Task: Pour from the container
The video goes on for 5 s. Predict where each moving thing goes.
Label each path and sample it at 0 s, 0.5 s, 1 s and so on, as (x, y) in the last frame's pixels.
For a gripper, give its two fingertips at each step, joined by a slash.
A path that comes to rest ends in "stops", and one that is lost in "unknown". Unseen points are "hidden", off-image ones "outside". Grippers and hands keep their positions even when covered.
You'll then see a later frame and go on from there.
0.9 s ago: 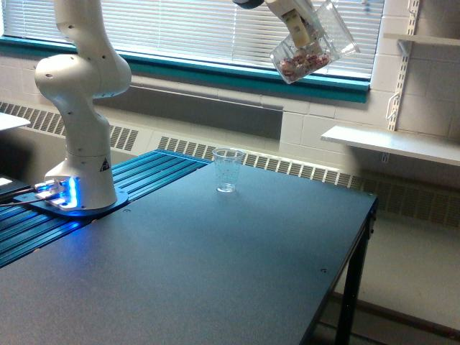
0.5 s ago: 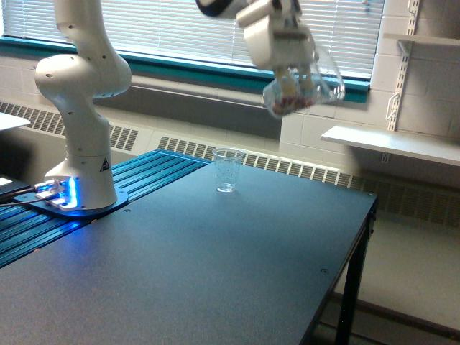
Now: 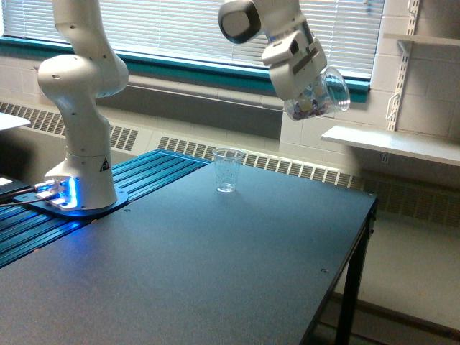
clear plastic container: (317, 95) (305, 87) (290, 82) (268, 85) (246, 94) (229, 110) (220, 111) (220, 114) (222, 118) (226, 123) (228, 120)
red and white candies: (308, 110) (298, 100) (285, 91) (264, 92) (242, 100) (223, 114) (214, 115) (214, 116) (218, 120) (226, 128) (232, 170)
gripper: (311, 107)/(312, 105) (302, 99)/(302, 97) (290, 89)/(291, 87) (265, 92)/(267, 90) (247, 96)/(248, 94) (226, 114)/(227, 112) (216, 114)/(218, 112) (216, 115)/(218, 114) (217, 117)/(219, 116) (222, 123)/(224, 121) (224, 122)/(226, 120)

